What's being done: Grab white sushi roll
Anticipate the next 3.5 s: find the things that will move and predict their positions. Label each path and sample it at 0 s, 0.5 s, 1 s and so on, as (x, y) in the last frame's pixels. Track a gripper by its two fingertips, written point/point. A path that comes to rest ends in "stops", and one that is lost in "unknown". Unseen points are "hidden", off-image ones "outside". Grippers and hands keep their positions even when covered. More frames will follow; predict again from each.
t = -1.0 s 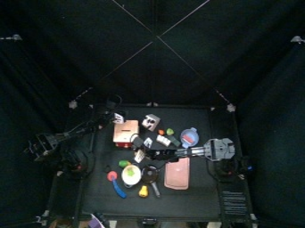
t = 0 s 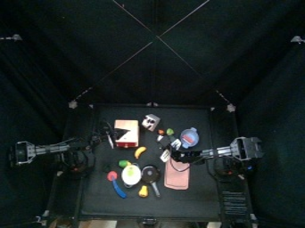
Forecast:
robot's left gripper: (126, 130)/(128, 133) (124, 141)/(125, 144) stops
robot's right gripper: (160, 147)/(162, 145) (157, 144)/(163, 137) (158, 139)/(165, 133) (158, 141)/(164, 133) (159, 143)/(164, 135) (157, 145)/(163, 137) stops

